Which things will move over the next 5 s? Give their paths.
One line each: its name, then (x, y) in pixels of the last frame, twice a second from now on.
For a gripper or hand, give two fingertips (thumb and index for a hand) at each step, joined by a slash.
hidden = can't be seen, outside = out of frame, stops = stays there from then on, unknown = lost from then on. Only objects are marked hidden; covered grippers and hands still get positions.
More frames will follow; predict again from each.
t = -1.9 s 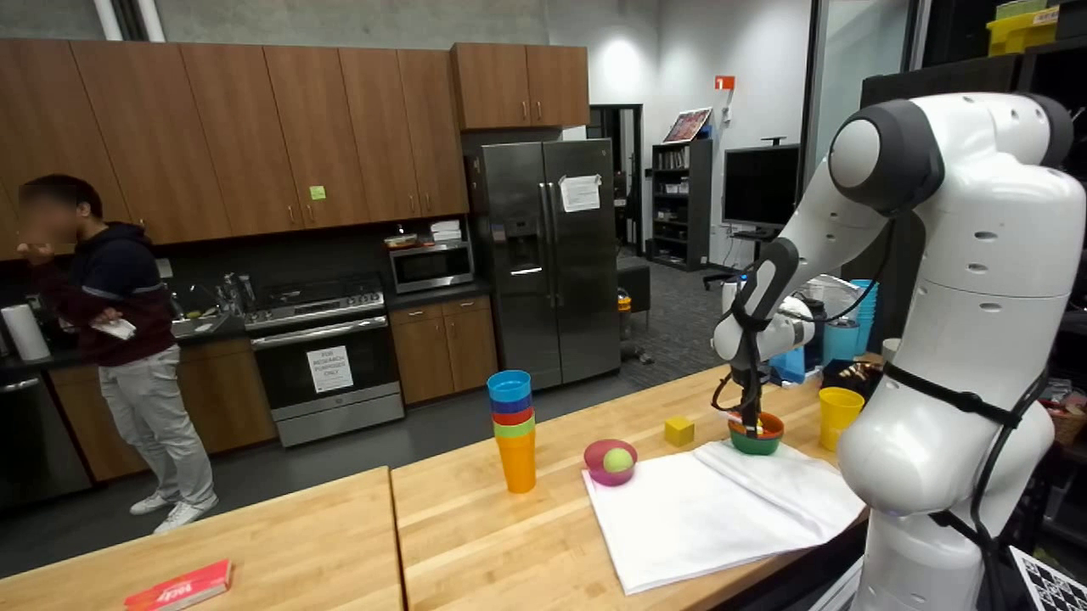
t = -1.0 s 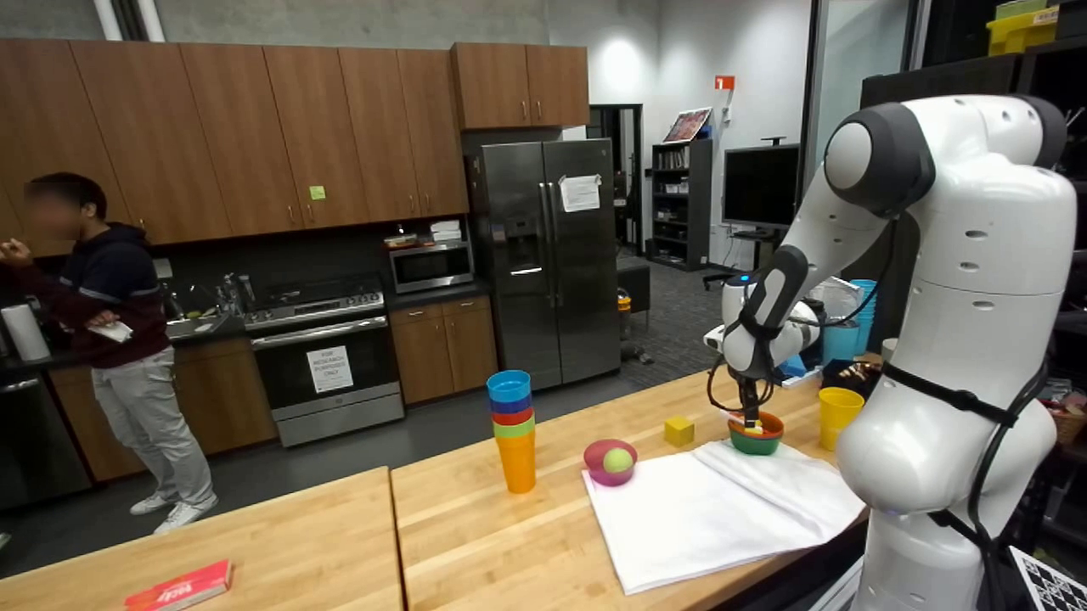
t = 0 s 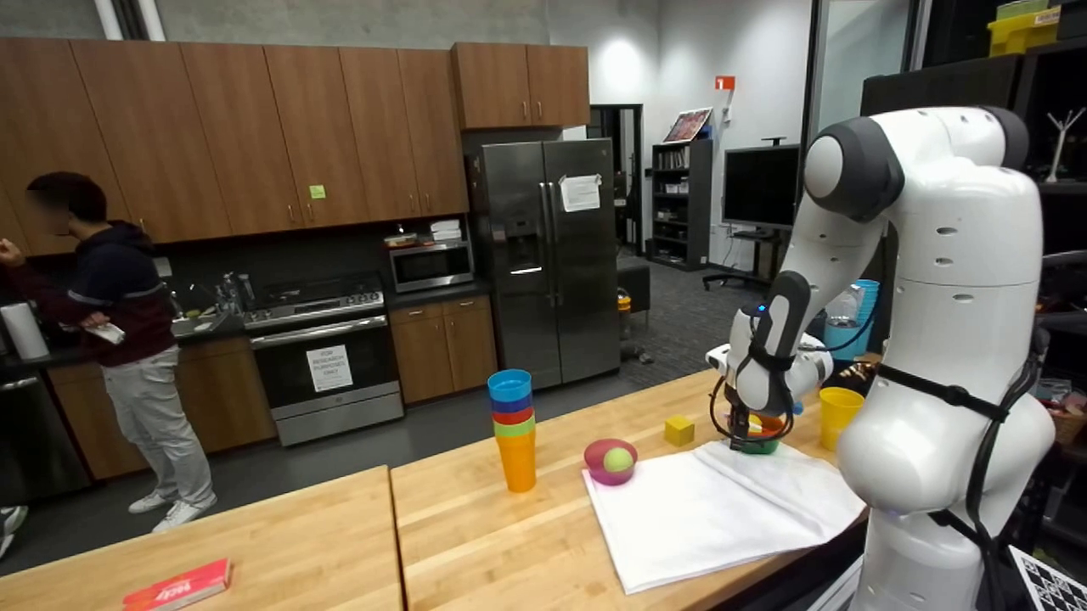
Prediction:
hand on the left: (7, 241)/(0, 244) (12, 249)/(0, 254) (23, 244)/(10, 247) (26, 243)/(13, 246) (24, 246)/(11, 249) (20, 246)/(9, 250) (11, 241)/(2, 246) (5, 248)/(0, 251) outside outside (69, 250)/(67, 247)
hand on the right: (100, 314)/(109, 319) (110, 319)/(118, 324) (119, 313)/(127, 318) (122, 311)/(130, 317) (121, 313)/(130, 318) (116, 314)/(125, 319) (100, 313)/(109, 318) stops
gripper: (734, 419)/(734, 448) (746, 434)/(747, 464) (737, 426)/(737, 455) (704, 409)/(702, 435) (697, 355)/(691, 374) (696, 351)/(690, 370) (696, 364)/(689, 380) (713, 392)/(702, 404) (709, 409)/(697, 420) (734, 407)/(725, 423) (751, 374)/(743, 394)

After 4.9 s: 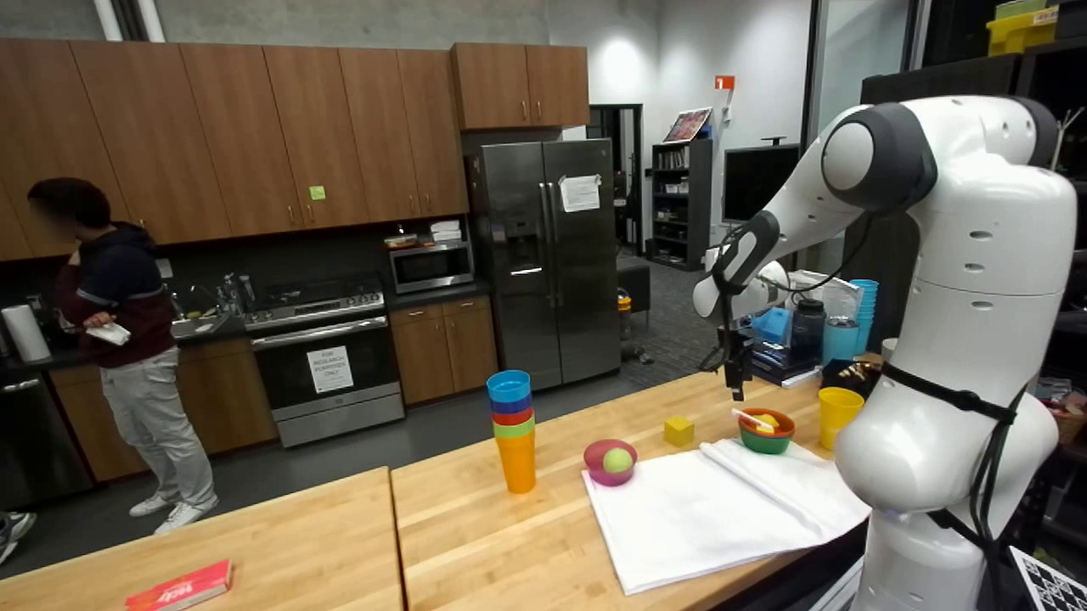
hand on the left: (75, 251)/(78, 244) (54, 248)/(37, 252) outside outside outside (22, 258)/(5, 266) outside outside outside (10, 248)/(0, 253) (7, 255)/(0, 259)
gripper: (747, 381)/(740, 400) (761, 369)/(753, 389) (761, 370)/(754, 390) (766, 380)/(758, 400) (781, 389)/(774, 410) (776, 389)/(769, 412) (755, 394)/(749, 418) (728, 392)/(720, 414) (728, 394)/(721, 414) (730, 398)/(723, 417) (738, 402)/(732, 421)

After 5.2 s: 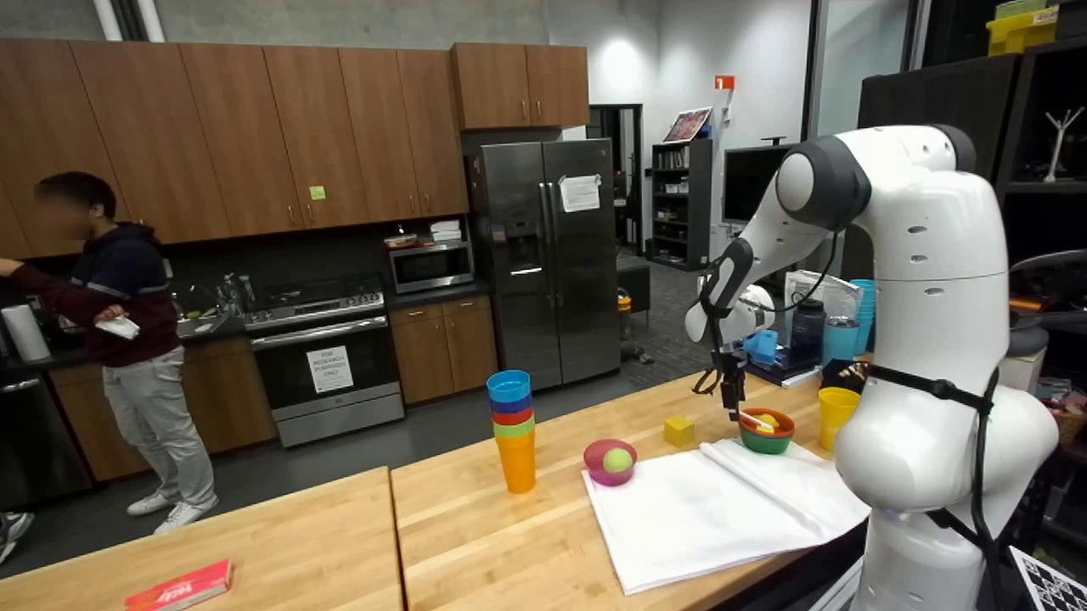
hand on the left: (5, 260)/(0, 263) outside (31, 243)/(8, 244) (50, 243)/(37, 244) (43, 243)/(27, 244) (34, 243)/(19, 244) (15, 264)/(6, 260) (9, 265)/(0, 263) (14, 252)/(0, 259) (17, 245)/(0, 257) (12, 261)/(0, 267)
gripper: (741, 401)/(736, 420) (749, 403)/(745, 422) (751, 404)/(746, 423) (749, 412)/(747, 434) (749, 418)/(750, 445) (749, 398)/(749, 426) (739, 398)/(736, 426) (741, 412)/(736, 439) (758, 403)/(754, 428) (773, 400)/(777, 425) (781, 405)/(794, 431)

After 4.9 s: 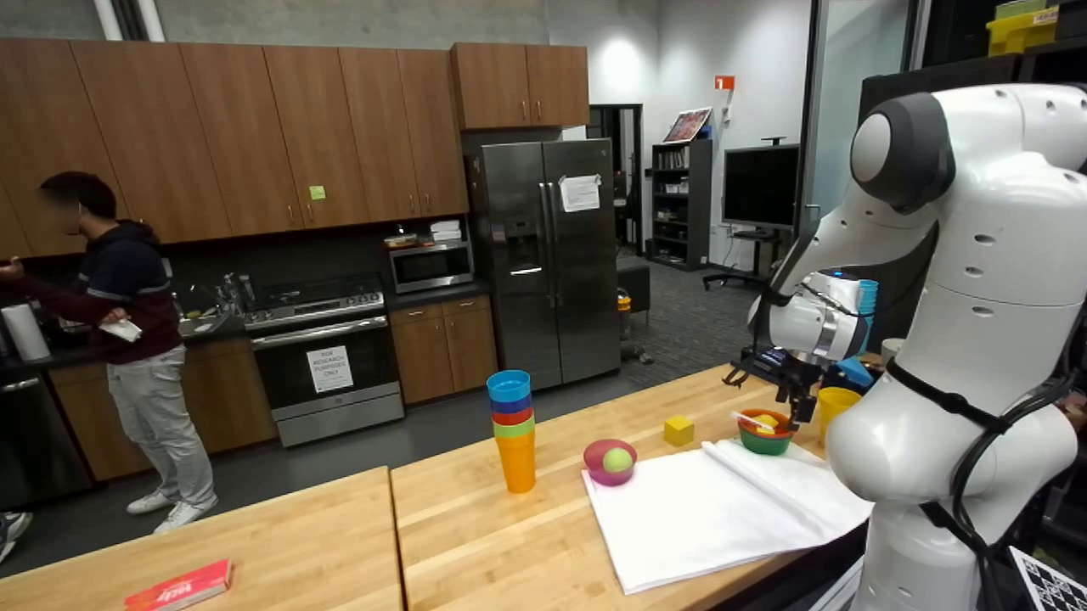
white marker with red cap: (752, 421) (752, 421) (752, 421) (752, 422) (747, 422) (706, 413) stops
green bowl: (766, 438) (766, 438) (766, 438) (766, 438) (761, 437) (721, 430) stops
orange bowl: (766, 428) (766, 428) (766, 428) (766, 428) (761, 427) (721, 418) stops
small yellow toy: (766, 424) (766, 424) (765, 424) (765, 424) (759, 424) (718, 418) stops
hand on the left: (15, 260)/(0, 266) (4, 264)/(0, 270) outside outside outside (70, 248)/(75, 234) (70, 256)/(73, 249) (54, 248)/(40, 249) (33, 241)/(17, 241) (19, 236)/(5, 236) (44, 240)/(35, 240)
hand on the right: (119, 309)/(127, 316) (116, 310)/(124, 317) (113, 311)/(121, 317) (110, 312)/(118, 317) (107, 312)/(116, 317) (110, 311)/(119, 316) (102, 312)/(110, 319) (105, 312)/(114, 317) (99, 307)/(107, 314) (97, 304)/(106, 312) (106, 311)/(115, 317)
gripper: (780, 404)/(790, 430) (780, 405)/(794, 432) (768, 404)/(779, 430) (768, 408)/(779, 433) (768, 409)/(779, 434) (703, 403)/(710, 429) (705, 403)/(712, 429) (708, 405)/(717, 430) (718, 393)/(731, 416) (700, 381)/(714, 405) (693, 387)/(707, 410)

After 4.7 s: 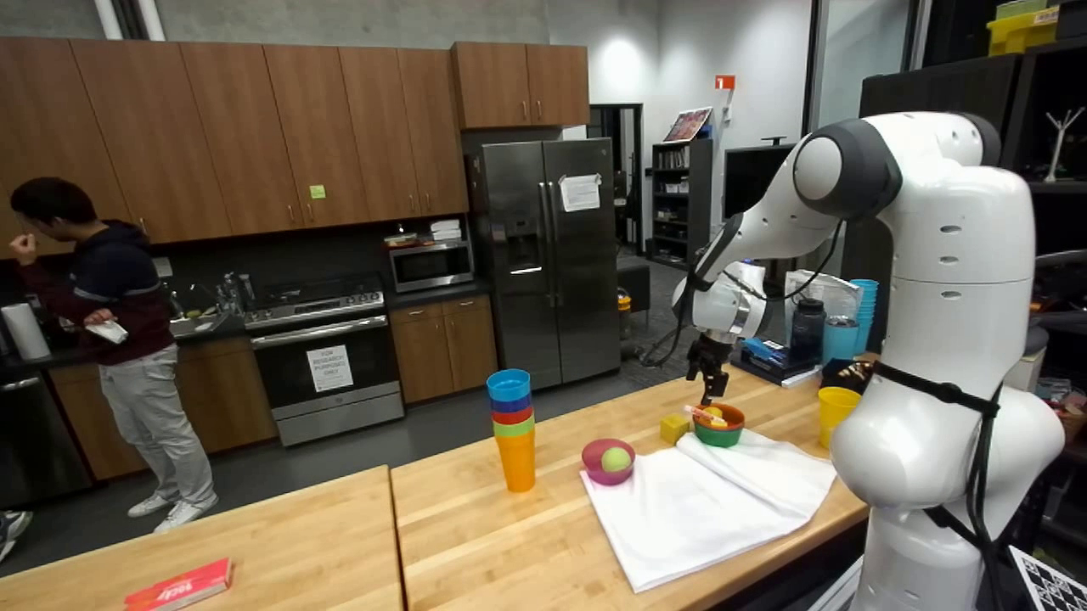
hand on the left: (29, 236)/(15, 239) (57, 243)/(52, 240) (73, 249)/(75, 242) (73, 251)/(75, 243) stops
gripper: (690, 382)/(704, 405) (694, 391)/(709, 413) (692, 397)/(705, 416) (692, 409)/(696, 416) (692, 412)/(695, 416) (690, 406)/(693, 410) (677, 395)/(681, 399) (677, 414)/(682, 418) stops

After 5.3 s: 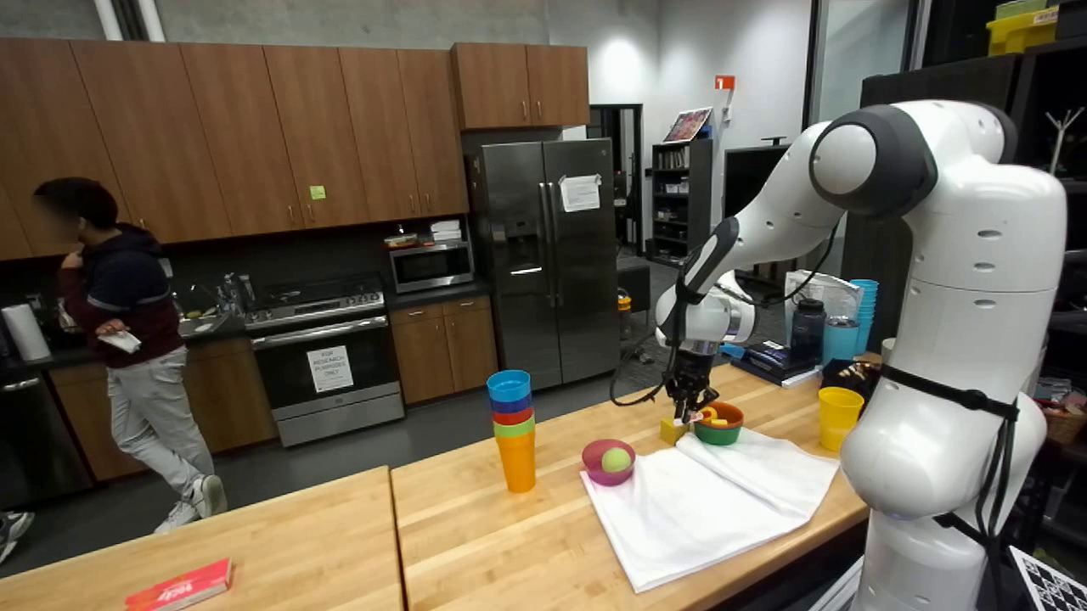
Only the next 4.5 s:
white marker with red cap: (690, 417) (694, 422) (696, 424) (699, 434) (702, 448) (708, 455) (704, 456) (687, 456) (665, 455) (643, 455)
hand on the left: (76, 253)/(82, 246) (75, 251)/(80, 245) (72, 253)/(71, 246) (69, 252)/(65, 245) (67, 250)/(62, 245) (63, 245)/(58, 240) (63, 250)/(54, 243) (63, 247)/(52, 242) stops
gripper: (678, 419)/(684, 423) (688, 426)/(696, 428) (689, 427)/(698, 428) (689, 435)/(697, 435) (712, 458)/(719, 455) (734, 461)/(738, 455) (732, 464)/(736, 458) (699, 460)/(703, 455) (683, 464)/(687, 459) (669, 466)/(673, 461)

